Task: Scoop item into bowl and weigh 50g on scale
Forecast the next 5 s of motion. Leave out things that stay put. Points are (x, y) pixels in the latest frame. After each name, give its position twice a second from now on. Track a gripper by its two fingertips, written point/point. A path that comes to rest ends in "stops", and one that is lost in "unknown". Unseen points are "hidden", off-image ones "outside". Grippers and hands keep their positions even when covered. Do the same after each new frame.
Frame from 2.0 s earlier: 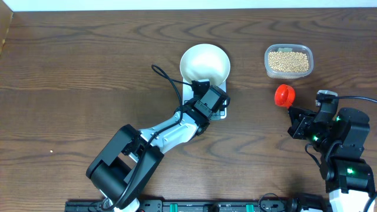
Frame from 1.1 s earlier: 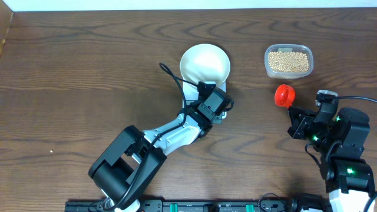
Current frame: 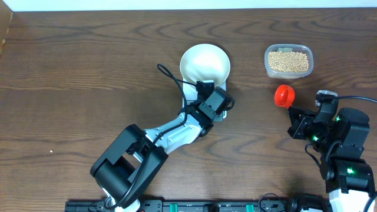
red measuring scoop: (285, 97) (285, 97) (285, 97) (285, 97) (285, 97) (285, 95) (290, 79) (295, 63) (300, 56) (300, 71) (297, 74)
robot's left gripper: (209, 106)/(210, 106) (208, 107)/(209, 107) (207, 108)/(208, 108) (204, 110)/(205, 110) (203, 103)/(204, 103) (184, 100)/(185, 100) (126, 74)/(127, 73) (114, 65)/(115, 64) (114, 64)/(115, 64) (155, 74)/(156, 74) (198, 101)/(199, 101)
robot's right gripper: (290, 108)/(290, 108) (290, 109)/(290, 109) (290, 109)/(290, 109) (290, 109)/(290, 109) (290, 109)/(290, 109) (290, 107)/(290, 107) (300, 81)/(300, 81) (300, 65)/(300, 65) (306, 65)/(306, 65) (303, 81)/(303, 81) (302, 82)/(302, 82)

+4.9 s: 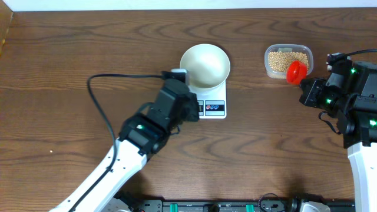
robot's left gripper: (193, 96)/(194, 96) (213, 108)/(214, 108) (217, 110)/(217, 110) (210, 104)/(211, 104) (209, 104)/(210, 105) (208, 105)/(209, 105) (210, 105)/(210, 105) (209, 106)/(210, 106) stops

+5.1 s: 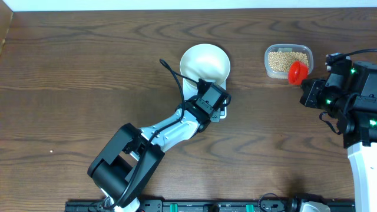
red measuring scoop: (298, 74) (298, 74) (298, 74) (298, 74) (301, 68) (305, 60) (309, 57) (313, 58) (314, 59) (313, 63) (312, 66)
robot's left gripper: (206, 107)/(207, 107) (206, 107)/(207, 107) (203, 107)/(204, 107) (209, 97)/(210, 97) (214, 98)/(215, 98) (142, 59)/(143, 58) (98, 54)/(99, 54) (145, 78)/(146, 78) (170, 90)/(172, 92) (160, 84)/(180, 103) (160, 87)/(180, 106)
robot's right gripper: (303, 83)/(303, 83) (303, 83)/(303, 83) (303, 83)/(303, 83) (303, 83)/(303, 83) (303, 83)/(303, 83) (308, 72)/(308, 72) (312, 66)/(312, 66) (315, 67)/(315, 67) (316, 68)/(316, 68) (315, 71)/(315, 71) (314, 74)/(314, 74)

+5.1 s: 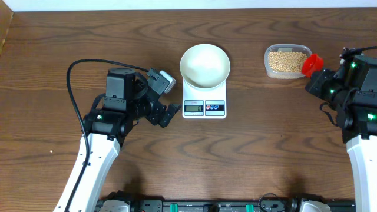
red measuring scoop: (312, 67) (312, 68) (311, 69) (312, 64) (313, 59) (313, 55) (315, 53) (319, 53) (316, 57) (309, 60) (302, 62)
robot's left gripper: (160, 87)/(180, 106) (159, 93)/(179, 112) stops
robot's right gripper: (314, 74)/(314, 74) (313, 76)/(313, 76) (313, 76)/(313, 76) (313, 76)/(313, 76) (312, 76)/(312, 76) (317, 58)/(317, 58) (319, 55)/(319, 55) (323, 54)/(323, 54) (317, 58)/(317, 58) (310, 57)/(310, 57) (304, 60)/(304, 60)

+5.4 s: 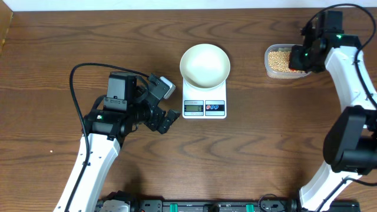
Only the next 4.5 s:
red measuring scoop: (296, 63) (291, 63) (290, 62) (291, 63) (296, 61) (298, 55) (295, 49) (275, 40) (242, 40) (217, 52)
robot's right gripper: (293, 63)/(293, 63) (285, 65)/(285, 65) (290, 65)/(290, 65) (295, 65)/(295, 65) (308, 63)/(308, 63) (312, 59)/(312, 59) (310, 54)/(310, 54) (293, 46)/(293, 46) (250, 44)/(250, 44) (230, 55)/(230, 55)

